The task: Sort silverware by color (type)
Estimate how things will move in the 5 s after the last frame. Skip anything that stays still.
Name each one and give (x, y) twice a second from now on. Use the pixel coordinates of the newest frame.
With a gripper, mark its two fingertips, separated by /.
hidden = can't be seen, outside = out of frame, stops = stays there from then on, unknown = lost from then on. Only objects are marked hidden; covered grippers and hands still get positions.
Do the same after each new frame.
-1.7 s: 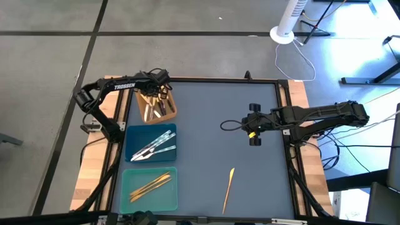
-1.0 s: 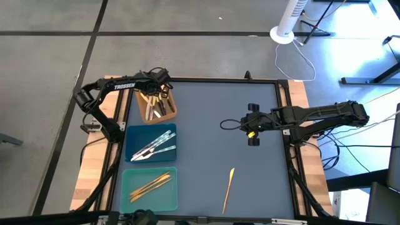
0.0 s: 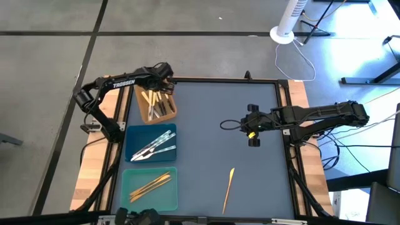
robot's left gripper: (156, 87)/(162, 89) (182, 96)/(187, 100) (190, 136)/(195, 141) (192, 155)/(196, 161) stops
robot's right gripper: (240, 129)/(240, 124) (242, 144)/(240, 139) (241, 174)/(237, 169) (237, 185)/(234, 180) (232, 188)/(229, 183) (232, 191)/(228, 187) (231, 193)/(227, 189) (231, 194)/(227, 191) stops

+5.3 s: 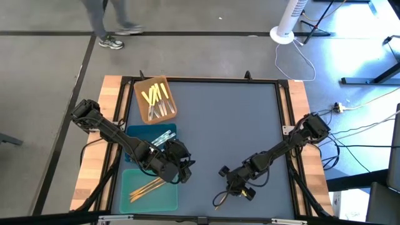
gold knife: (229, 190) (226, 187) (221, 181) stops
robot's left gripper: (192, 155)/(195, 161) (192, 155)/(195, 161) (192, 155)/(195, 161) (197, 160)/(201, 166) (199, 168)/(202, 174) (203, 178)/(206, 185) (209, 180)/(211, 187) (210, 179)/(212, 185) (207, 183)/(209, 190) (208, 181)/(210, 188) (210, 181)/(212, 188)
robot's right gripper: (229, 193)/(229, 193) (226, 191)/(226, 191) (217, 182)/(217, 182) (216, 179)/(216, 179) stops

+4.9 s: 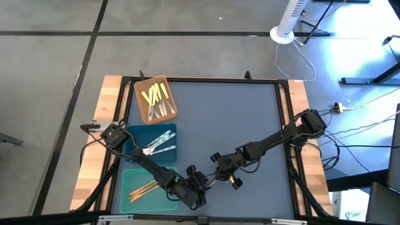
gold knife: (218, 178) (218, 183) (218, 183) (218, 183) (218, 181) (218, 181) (218, 179) (217, 178) (208, 178) (182, 179) (164, 184)
robot's left gripper: (209, 180)/(211, 187) (210, 182)/(212, 188) (209, 181)/(211, 187) (209, 182)/(210, 184) (209, 182)/(209, 183) (210, 182)/(210, 183) (211, 181)/(212, 182) (209, 180)/(209, 181) (198, 180)/(198, 181) (171, 182)/(172, 184) (153, 189)/(153, 190)
robot's right gripper: (216, 179)/(216, 179) (216, 179)/(216, 179) (217, 178)/(217, 178) (227, 164)/(227, 163) (242, 148)/(242, 148) stops

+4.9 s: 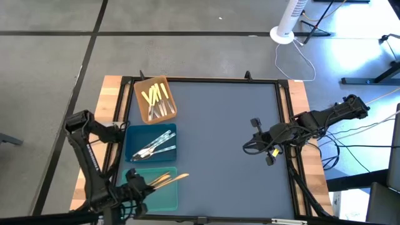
gold knife: (167, 182) (154, 186) (152, 185) stops
robot's left gripper: (156, 188)/(156, 189) (141, 192)/(141, 193) (142, 186)/(142, 187) (143, 184)/(143, 185) (144, 184)/(145, 185) (140, 186)/(141, 187) (139, 185)/(141, 188) (141, 186)/(142, 188) (157, 178)/(157, 178) (178, 146)/(178, 146) (167, 117)/(167, 117)
robot's right gripper: (243, 147)/(243, 147) (243, 147)/(243, 147) (242, 147)/(242, 147) (242, 147)/(242, 147) (242, 147)/(242, 147) (242, 147)/(242, 147) (242, 147)/(242, 147) (242, 147)/(242, 147) (242, 147)/(242, 147) (242, 147)/(242, 147) (240, 139)/(240, 139)

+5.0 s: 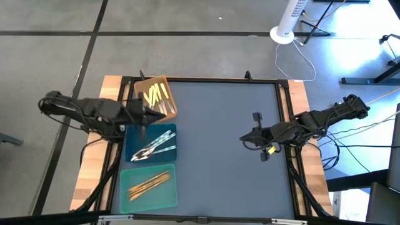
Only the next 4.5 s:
robot's left gripper: (167, 117)/(167, 117) (148, 104)/(148, 104) (139, 102)/(139, 102) (142, 106)/(142, 106) (141, 110)/(141, 110) (152, 119)/(152, 119) (157, 124)/(157, 124) stops
robot's right gripper: (240, 139)/(240, 139) (250, 130)/(250, 130) (272, 119)/(272, 119) (279, 116)/(279, 116) (276, 115)/(276, 115) (263, 123)/(263, 123) (255, 128)/(255, 128) stops

